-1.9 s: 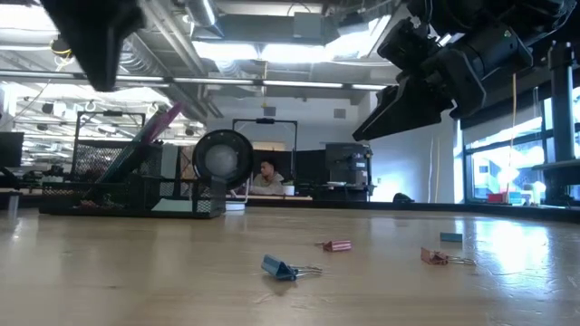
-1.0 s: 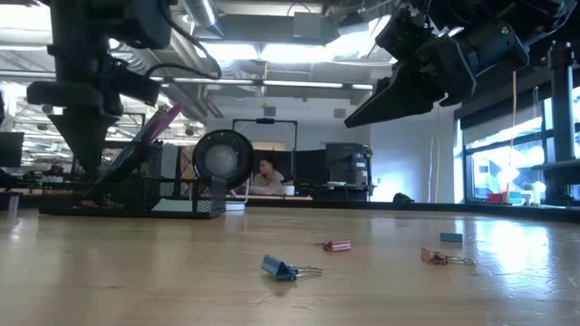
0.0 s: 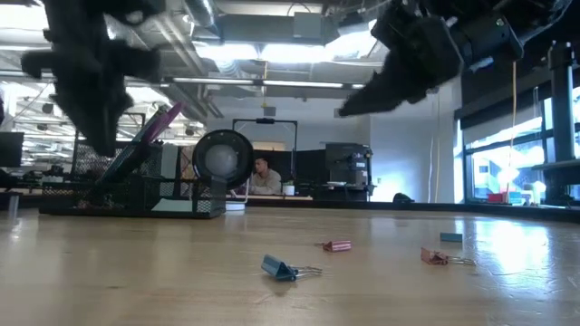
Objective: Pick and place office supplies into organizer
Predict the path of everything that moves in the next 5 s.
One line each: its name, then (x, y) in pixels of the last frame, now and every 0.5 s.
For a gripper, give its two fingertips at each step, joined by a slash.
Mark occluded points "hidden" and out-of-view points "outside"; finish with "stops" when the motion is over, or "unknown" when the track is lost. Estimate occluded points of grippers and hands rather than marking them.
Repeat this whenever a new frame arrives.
blue binder clip: (451, 237) (451, 237) (451, 237) (451, 237) (451, 237) (437, 235) (423, 234) (409, 232) (317, 155) (188, 78) (108, 122)
robot's left gripper: (108, 159)/(102, 158) (158, 104)/(151, 100) (167, 102)/(163, 100) (168, 102)/(163, 99) (170, 100)/(165, 97) (171, 102)/(167, 99) (171, 102)/(167, 100) (169, 102)/(165, 100) (168, 103)/(164, 100) (137, 120)/(129, 119) (139, 72)/(132, 68)
robot's right gripper: (345, 104)/(340, 110) (364, 69)/(346, 76) (449, 153)/(400, 142) (493, 217)/(430, 202) (478, 250)/(417, 234) (479, 255)/(423, 241) (473, 254)/(449, 249) (416, 241)/(398, 236) (315, 150)/(308, 149) (193, 65)/(193, 67) (90, 118)/(95, 119)

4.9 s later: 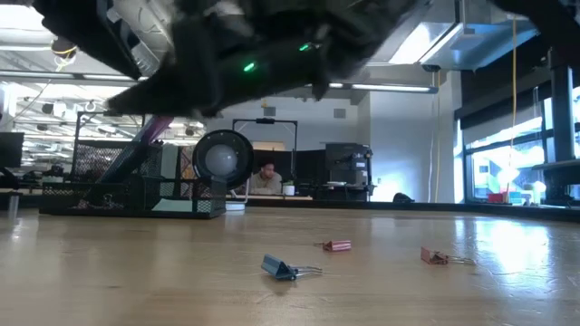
blue binder clip: (111, 111) (95, 162) (81, 206) (74, 222) stops
robot's left gripper: (138, 79)/(131, 74) (136, 70)/(128, 64) (135, 70)/(128, 65) (135, 70)/(128, 64) (124, 66)/(115, 58) (122, 63)/(113, 54) (117, 68)/(102, 56) (114, 109)/(91, 95) (93, 136)/(79, 125) (75, 187)/(75, 187) (69, 205)/(70, 209)
robot's right gripper: (111, 97)/(115, 98) (64, 175)/(69, 174) (74, 191)/(81, 190) (71, 194)/(85, 190) (192, 168)/(193, 170) (299, 161)/(296, 162) (311, 120)/(310, 126) (349, 150)/(348, 150) (358, 88)/(357, 95) (359, 95)/(358, 100) (359, 95)/(358, 100)

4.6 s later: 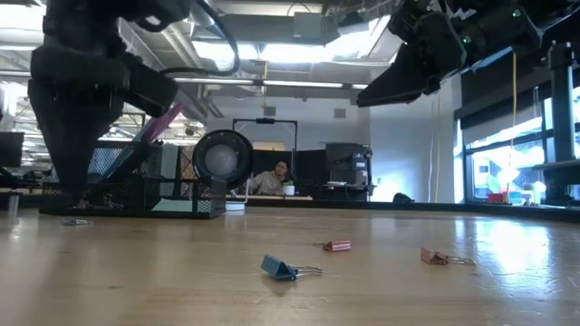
blue binder clip: (74, 222) (74, 222) (74, 222) (74, 222) (75, 219) (78, 205) (87, 180) (99, 172) (104, 182) (105, 195) (105, 200)
robot's left gripper: (73, 192)/(73, 193) (68, 207)/(69, 212) (69, 218)/(70, 223) (62, 229)/(63, 233) (62, 229)/(62, 232) (66, 224)/(65, 226) (66, 174)/(65, 175) (99, 168)/(100, 170) (98, 173)/(99, 176) (98, 172)/(100, 177) (119, 145)/(119, 147)

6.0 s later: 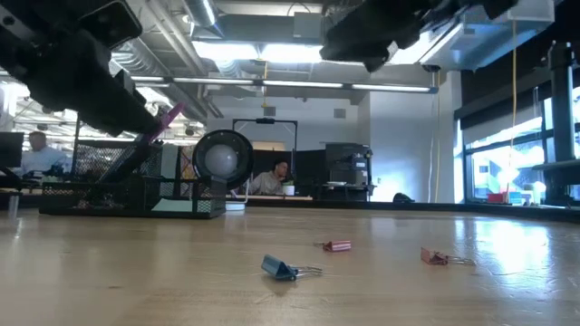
copper binder clip: (440, 258) (440, 258) (440, 258) (440, 258) (440, 258) (440, 258) (440, 258) (439, 258) (397, 236) (296, 183) (195, 129)
robot's left gripper: (160, 131)/(154, 126) (163, 136)/(158, 132) (163, 135)/(159, 130) (161, 137)/(156, 132) (161, 137)/(156, 132) (161, 137)/(156, 132) (161, 137)/(156, 132) (161, 137)/(156, 132) (161, 137)/(156, 132) (160, 137)/(155, 132) (163, 119)/(157, 112)
robot's right gripper: (328, 33)/(322, 48) (367, 103)/(358, 118) (462, 154)/(426, 164) (479, 154)/(436, 165) (452, 215)/(420, 210) (451, 222)/(421, 215) (439, 246)/(417, 238) (444, 300)/(422, 280) (445, 299)/(436, 292) (416, 223)/(408, 220) (168, 81)/(173, 84)

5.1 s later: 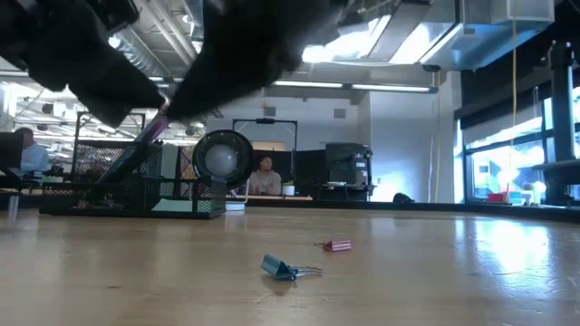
copper binder clip: (175, 119) (159, 211) (160, 217) (156, 230) stops
robot's left gripper: (162, 106)/(156, 98) (151, 79)/(143, 69) (152, 79)/(144, 70) (152, 79)/(144, 69) (152, 79)/(144, 69) (154, 79)/(146, 70) (144, 75)/(130, 63) (185, 91)/(166, 74) (182, 106)/(162, 92) (172, 190)/(155, 189) (173, 195)/(159, 195)
robot's right gripper: (164, 110)/(169, 111) (143, 201)/(149, 198) (146, 206)/(152, 203) (144, 208)/(155, 202) (274, 130)/(273, 130) (358, 60)/(356, 65) (373, 82)/(373, 85) (372, 85)/(373, 89) (384, 82)/(385, 87) (390, 68)/(390, 75) (392, 70)/(391, 77)

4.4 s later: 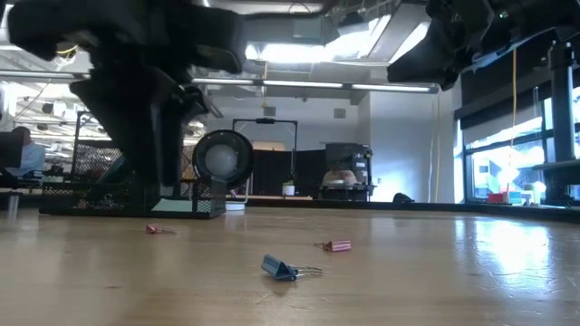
copper binder clip: (156, 230) (156, 230) (156, 230) (158, 230) (160, 229) (146, 226) (107, 142) (87, 161) (88, 178) (86, 194) (84, 203)
robot's left gripper: (170, 184)/(152, 184) (173, 195)/(159, 195) (162, 221)/(147, 225) (158, 232)/(143, 237) (154, 234)/(144, 238) (145, 226)/(139, 228) (108, 142)/(103, 142) (87, 157)/(84, 159) (88, 171)/(86, 173) (90, 169)/(86, 175) (113, 144)/(108, 145)
robot's right gripper: (389, 67)/(389, 74) (392, 70)/(391, 76) (395, 79)/(394, 85) (396, 81)/(395, 87) (397, 82)/(395, 87) (397, 82)/(395, 87) (396, 80)/(395, 86) stops

